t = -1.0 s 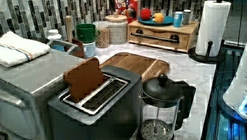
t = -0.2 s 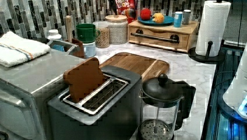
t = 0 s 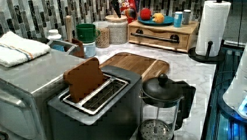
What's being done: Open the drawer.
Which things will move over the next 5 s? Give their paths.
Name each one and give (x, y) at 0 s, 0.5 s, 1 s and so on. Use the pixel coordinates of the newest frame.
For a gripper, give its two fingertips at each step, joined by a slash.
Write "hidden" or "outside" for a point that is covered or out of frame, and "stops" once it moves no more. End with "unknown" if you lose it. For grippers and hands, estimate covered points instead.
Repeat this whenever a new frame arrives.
black robot gripper: (120, 17)/(117, 11) (128, 20)/(134, 15) (138, 23)/(146, 18) (142, 26)/(149, 21) (143, 28)/(148, 22) (145, 36)/(150, 29) (146, 39)/(151, 33) (148, 48)/(153, 41) (150, 49)/(156, 42) (145, 48)/(152, 41) (140, 47)/(147, 40)

